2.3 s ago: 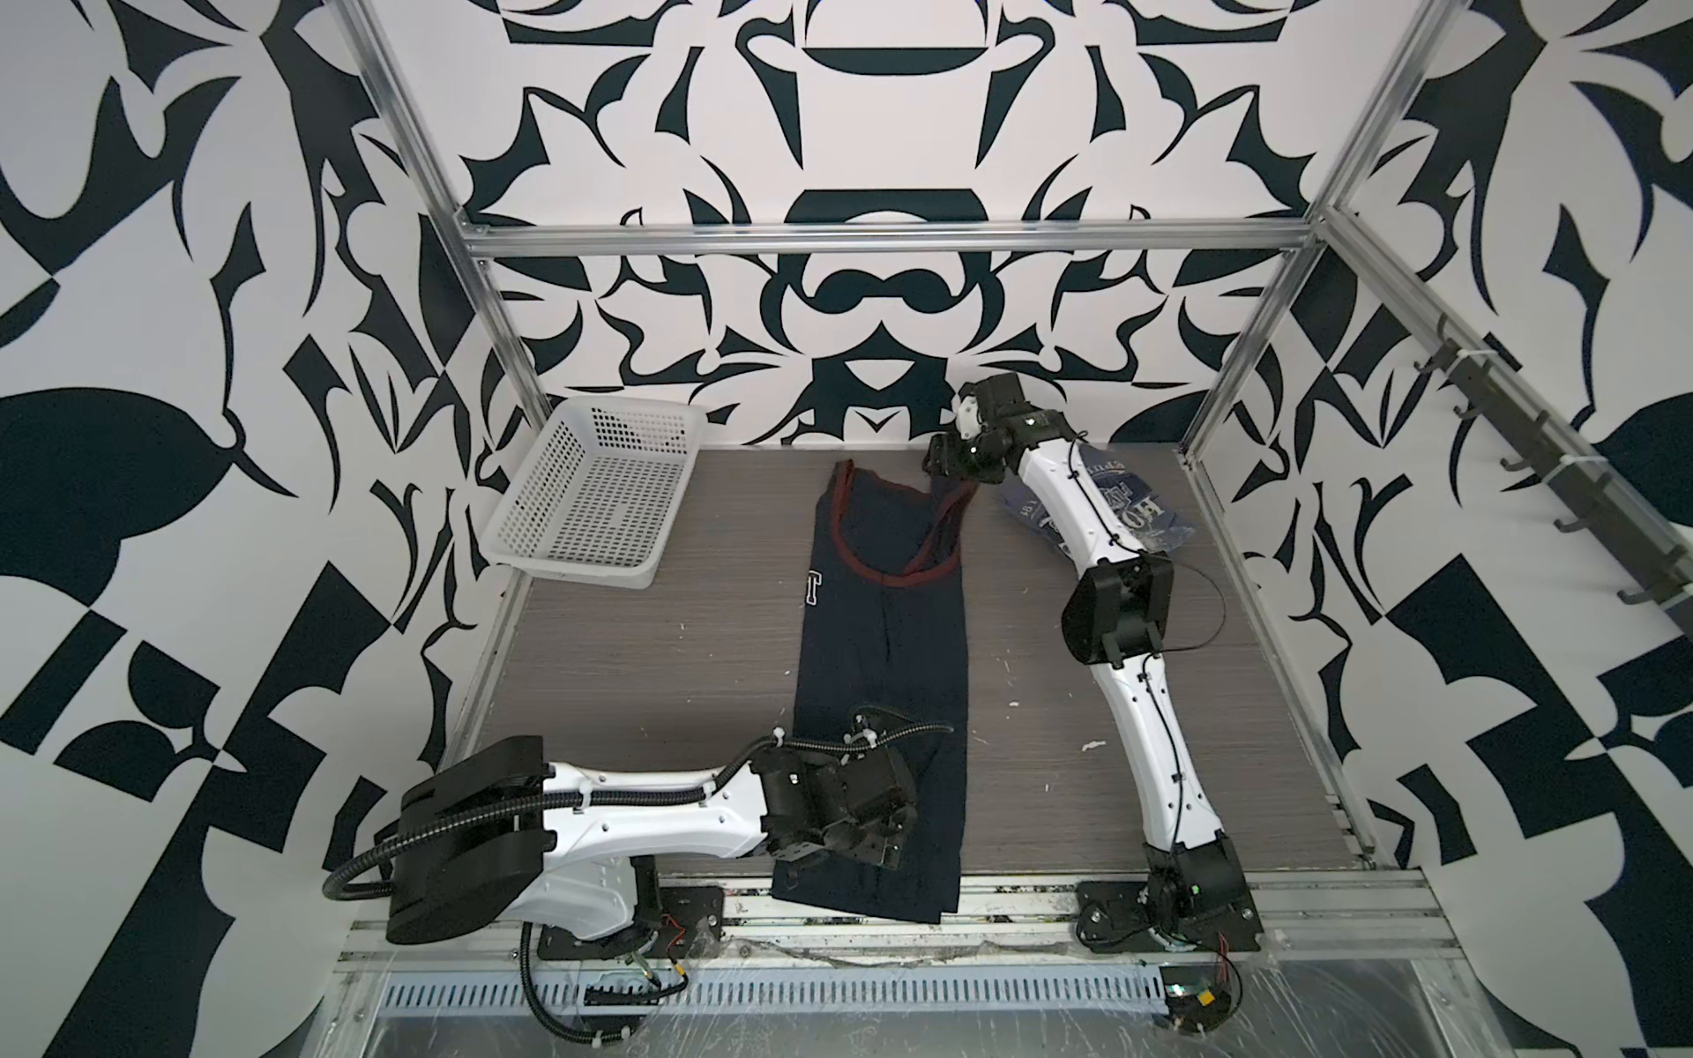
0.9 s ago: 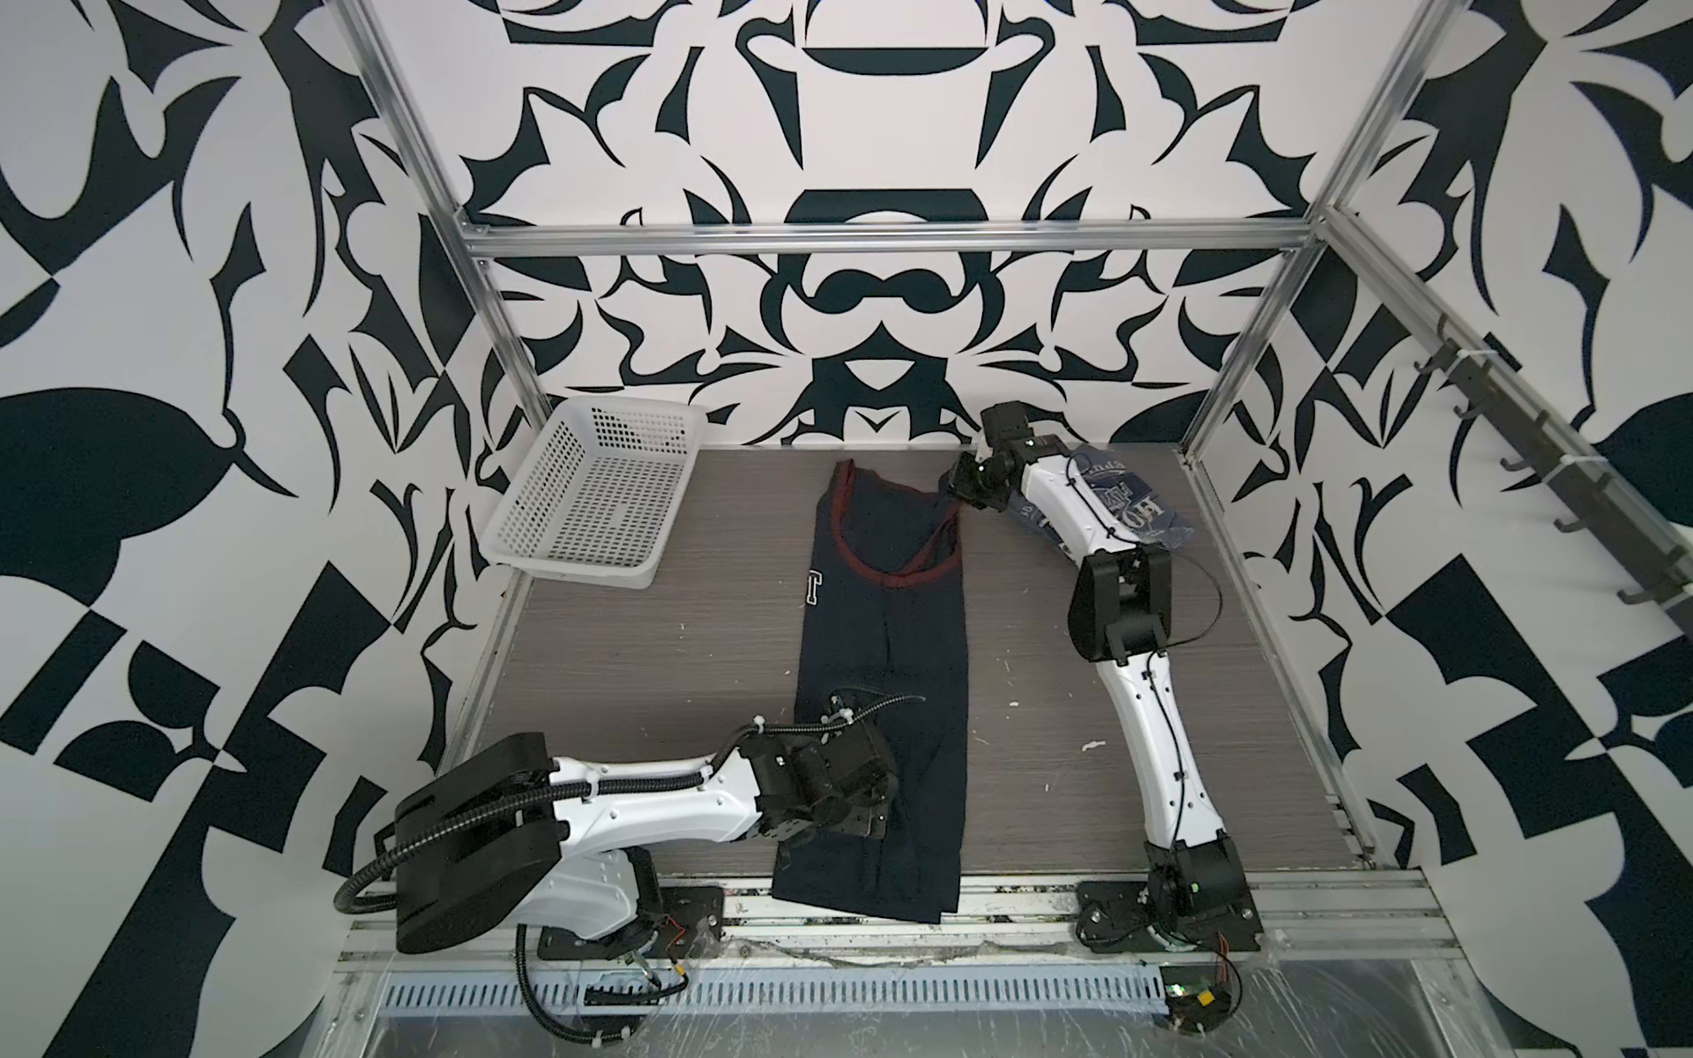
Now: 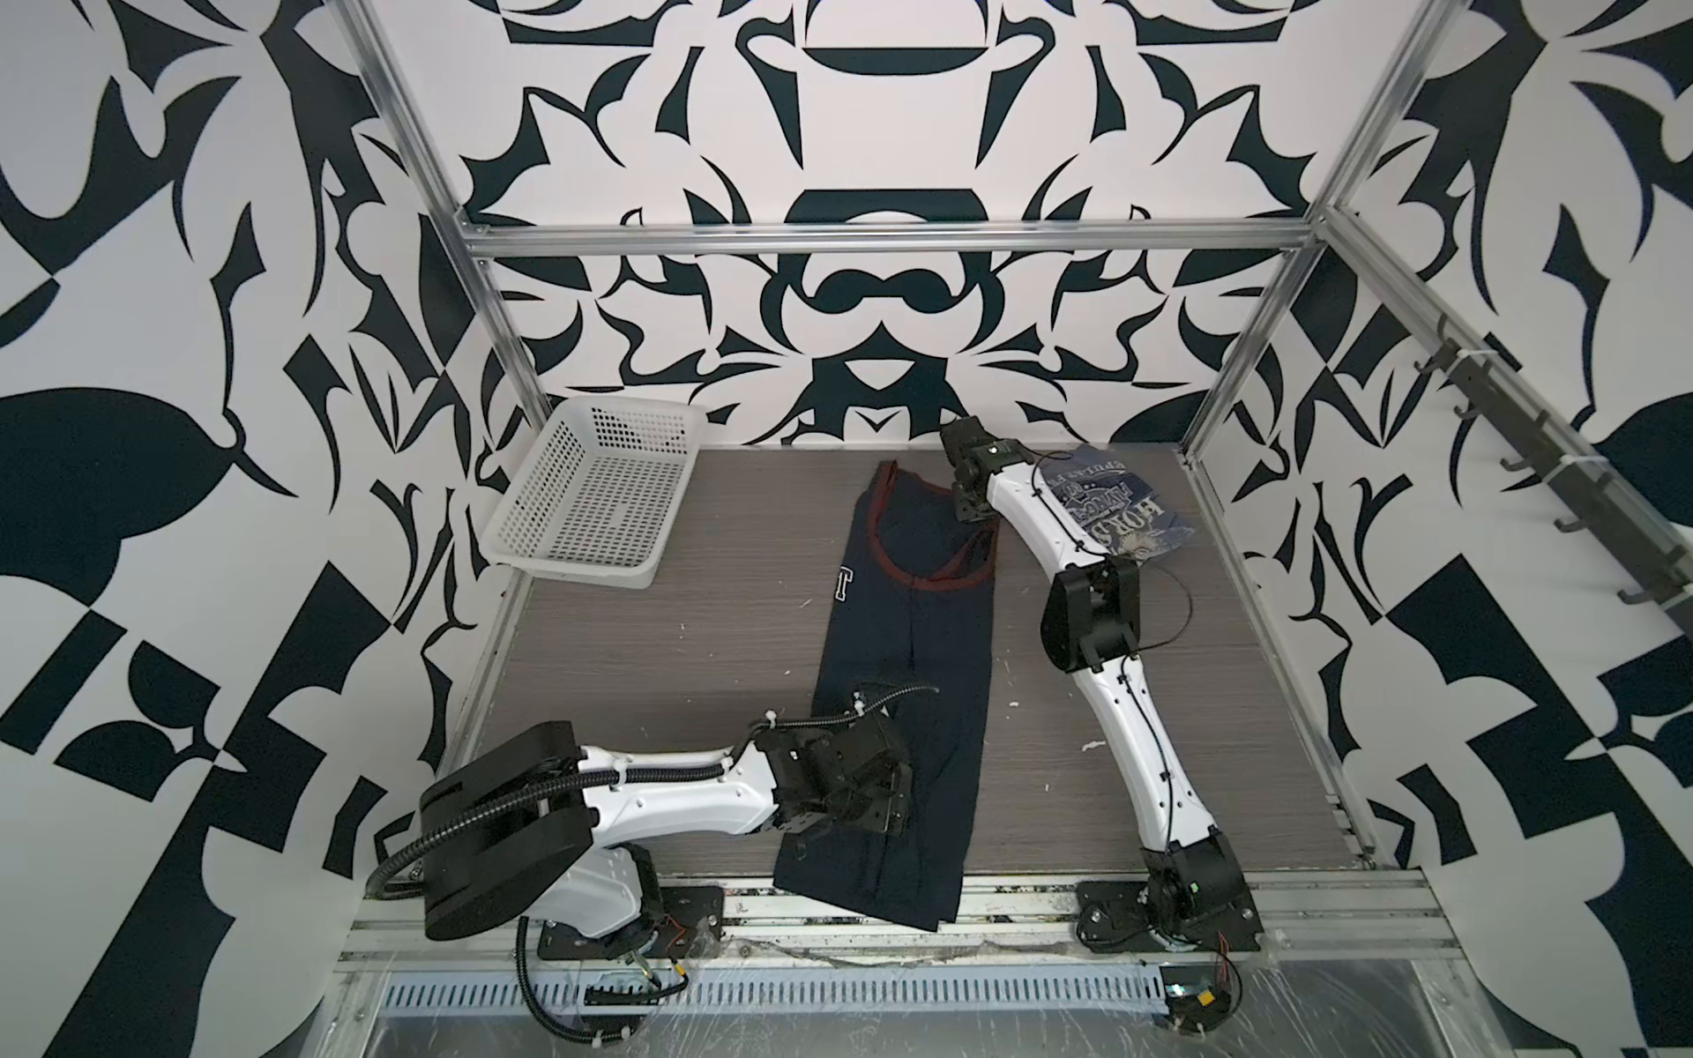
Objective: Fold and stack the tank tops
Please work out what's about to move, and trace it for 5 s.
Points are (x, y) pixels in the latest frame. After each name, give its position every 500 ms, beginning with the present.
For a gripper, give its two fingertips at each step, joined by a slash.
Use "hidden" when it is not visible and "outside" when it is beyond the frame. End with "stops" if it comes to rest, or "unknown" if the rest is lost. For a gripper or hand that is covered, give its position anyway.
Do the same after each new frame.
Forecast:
left gripper: (897, 831)/(905, 807) (898, 839)/(906, 815) (899, 847)/(907, 824) (899, 849)/(907, 825) (894, 844)/(902, 820) (887, 838)/(894, 814) (873, 828)/(881, 804) (859, 815)/(866, 791) (875, 812)/(880, 788) (870, 838)/(876, 816) (866, 865)/(871, 844)
right gripper: (963, 513)/(973, 518) (959, 507)/(970, 514) (956, 501)/(966, 509) (955, 496)/(966, 504) (957, 488)/(967, 497) (960, 480)/(969, 490) (964, 452)/(969, 469) (982, 538)/(987, 558) (940, 640)/(953, 654) (971, 704)/(980, 725) (1002, 767)/(1008, 795)

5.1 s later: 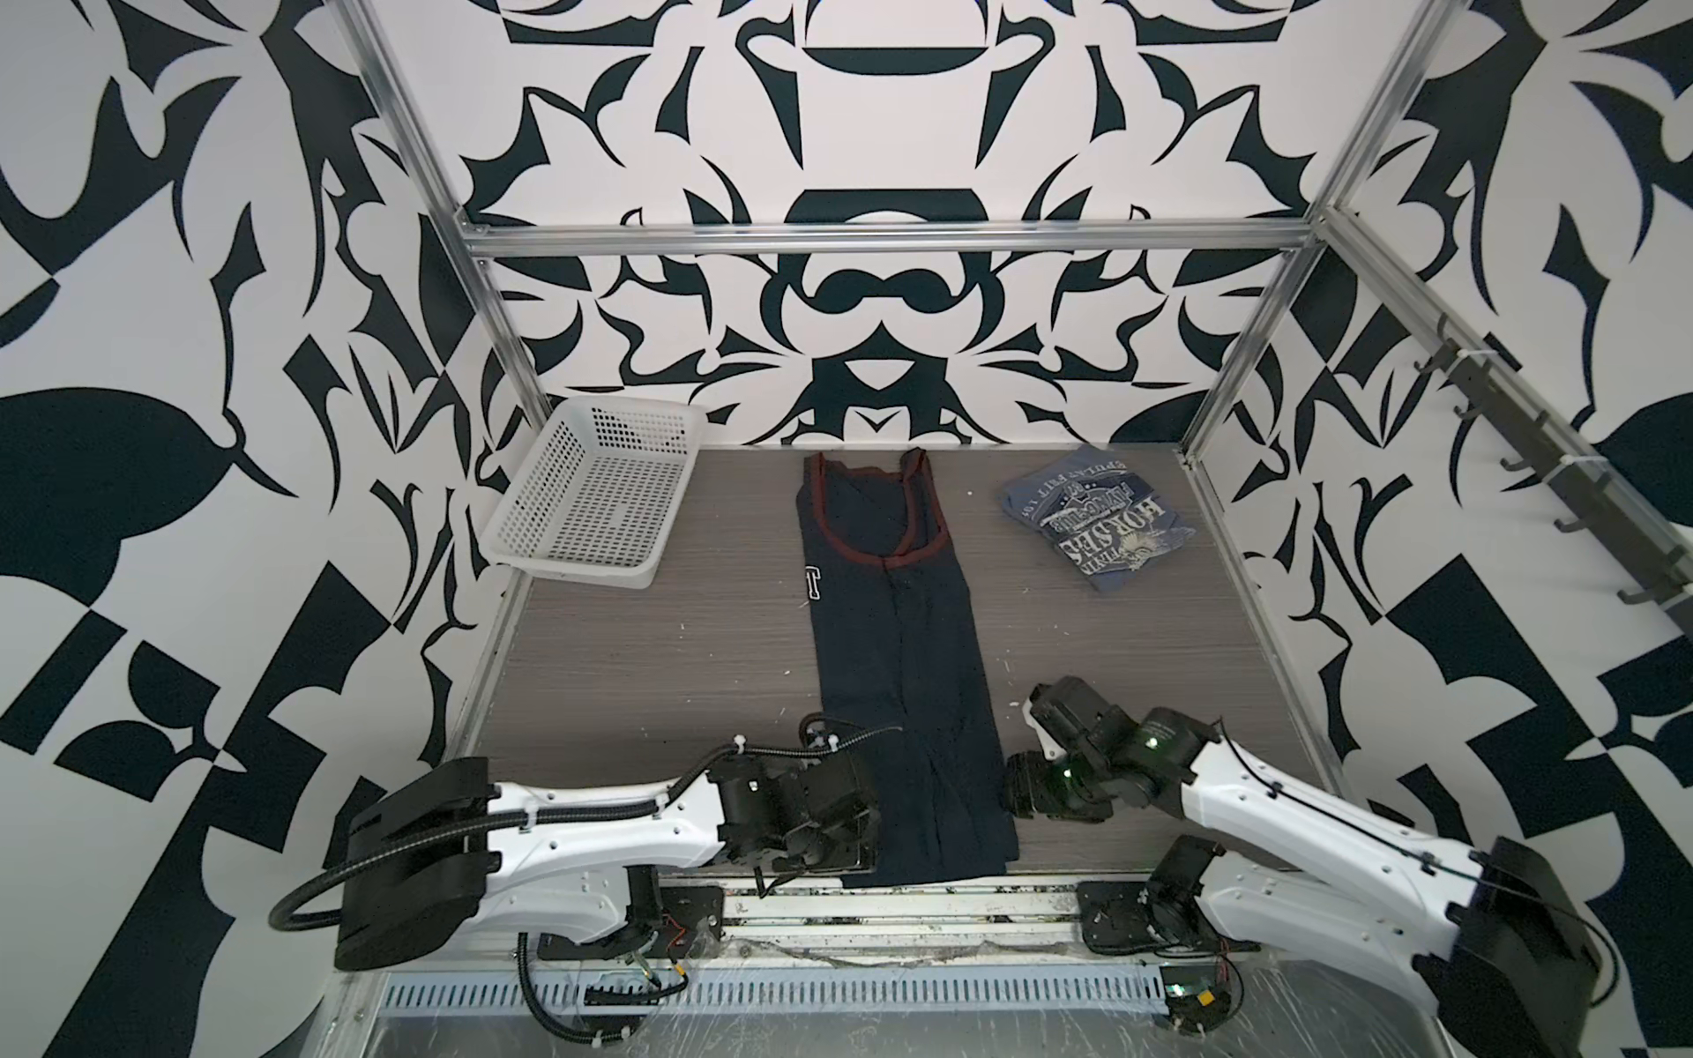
navy number 23 tank top with red trim: (899, 672) (899, 672) (897, 650) (889, 586) (887, 569) (886, 563) (886, 563) (886, 563) (892, 577) (906, 610) (904, 623)
left gripper: (865, 870)/(870, 849) (877, 870)/(883, 852) (878, 816)/(881, 802) (856, 624)/(854, 611) (847, 581)/(844, 568) (831, 602)/(829, 582) (831, 645)/(828, 624) (840, 667)/(837, 651) (843, 670)/(840, 658) (848, 678)/(845, 665) (845, 605)/(842, 592)
right gripper: (1008, 780)/(1013, 809) (1008, 820)/(1013, 839) (1008, 788)/(1011, 802) (973, 595)/(976, 609) (956, 552)/(961, 565) (962, 570)/(968, 589) (968, 607)/(973, 628) (972, 633)/(976, 648) (990, 644)/(993, 655) (1013, 641)/(1015, 654) (987, 576)/(990, 589)

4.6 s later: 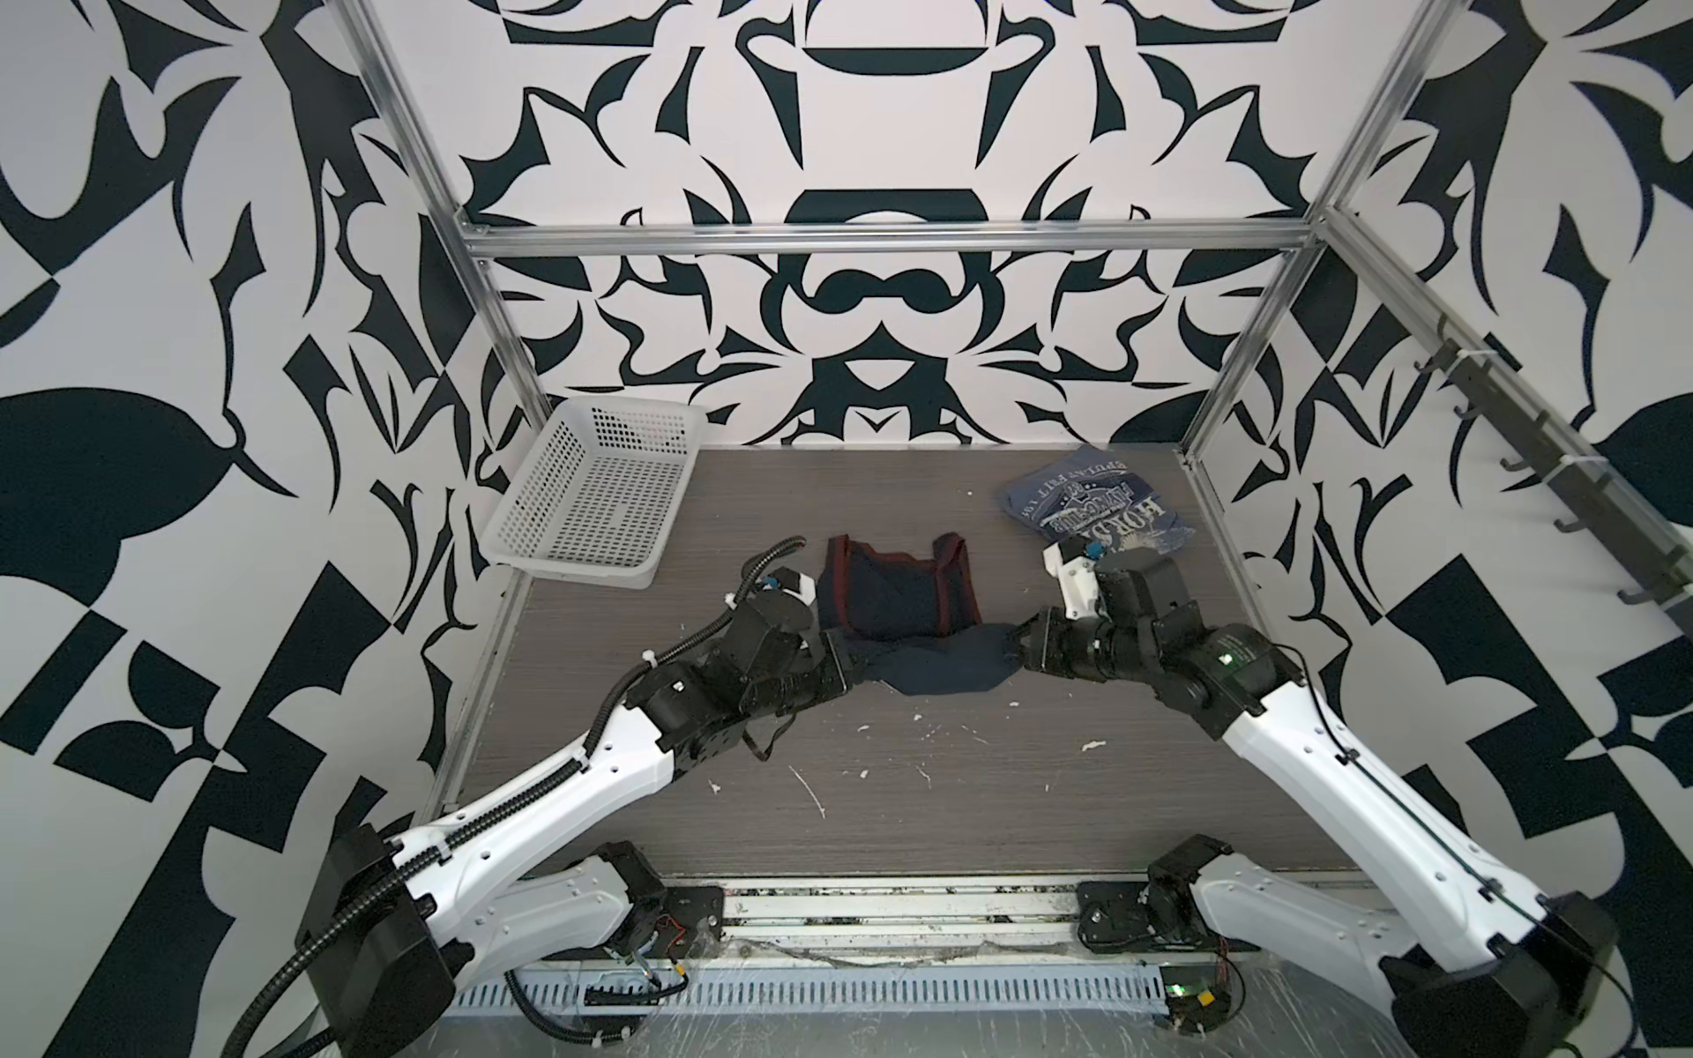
navy number 23 tank top with red trim: (910, 619) (902, 624) (899, 613) (898, 601) (913, 577) (913, 577) (916, 575) (920, 574) (1000, 487) (1003, 521) (1001, 552)
folded blue printed tank top: (1095, 513) (1095, 513) (1095, 513) (1095, 513) (1095, 513) (1095, 513) (1095, 513) (1095, 513) (1095, 513) (1080, 520) (1061, 530)
left gripper: (849, 680)/(846, 667) (844, 582)/(841, 569) (855, 555)/(852, 543) (865, 529)/(862, 518) (862, 525)/(861, 512) (850, 515)/(845, 491) (859, 540)/(857, 520) (869, 565)/(869, 549) (947, 495)/(944, 481) (948, 527)/(946, 514) (946, 557)/(943, 544)
right gripper: (1019, 640)/(1021, 653) (976, 555)/(979, 569) (946, 539)/(950, 551) (918, 523)/(923, 534) (921, 515)/(926, 529) (966, 509)/(971, 533) (968, 531)/(973, 550) (970, 553)/(976, 566) (1053, 460)/(1058, 473) (1051, 501)/(1057, 514) (1047, 539)/(1052, 552)

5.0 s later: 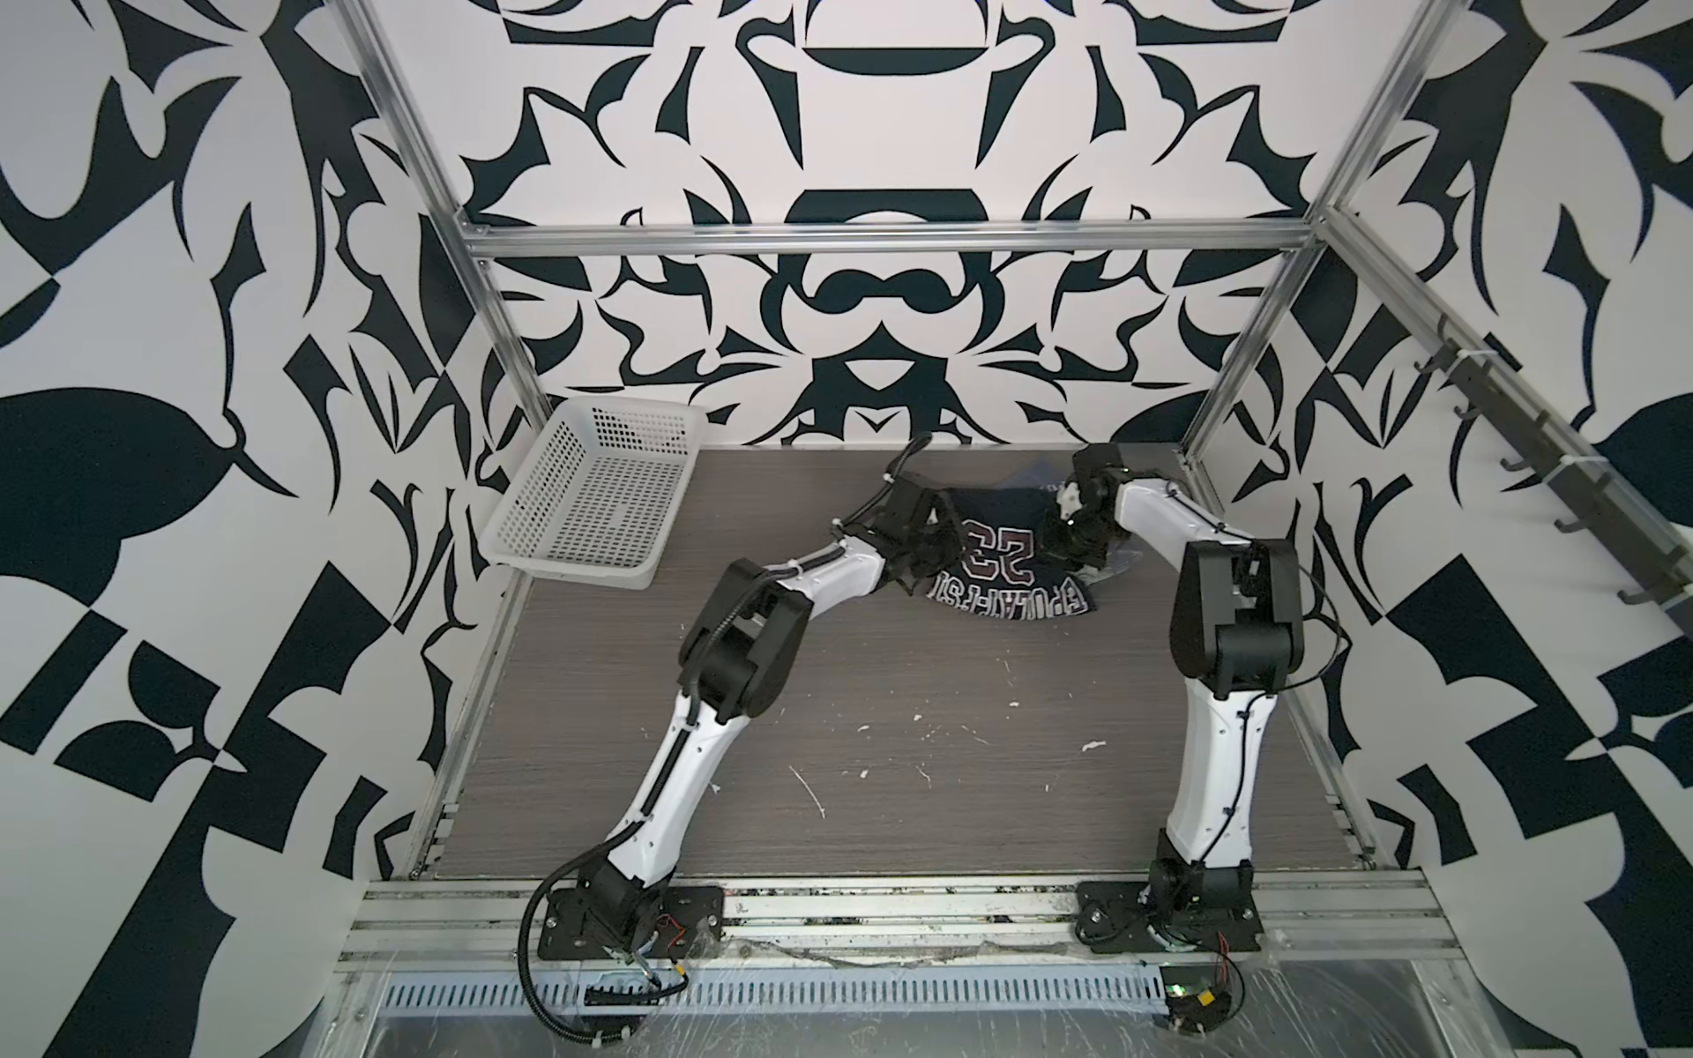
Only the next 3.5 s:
navy number 23 tank top with red trim: (1005, 553) (984, 538) (1016, 531) (1022, 544) (1017, 547) (1048, 543) (1089, 537) (1130, 532)
folded blue printed tank top: (1066, 526) (1020, 562) (1022, 560) (1024, 558) (1024, 558) hidden hidden hidden
left gripper: (950, 558)/(947, 545) (930, 545)/(927, 532) (961, 550)/(958, 535) (948, 574)/(942, 555) (890, 587)/(884, 562) (824, 601)/(819, 575) (756, 615)/(752, 589) (688, 630)/(685, 603)
right gripper: (1050, 540)/(1055, 553) (1038, 516)/(1043, 530) (1061, 494)/(1068, 507) (1043, 503)/(1053, 517) (1005, 511)/(1020, 527) (1018, 540)/(1031, 558) (1045, 573)/(1052, 595) (1071, 606)/(1074, 632)

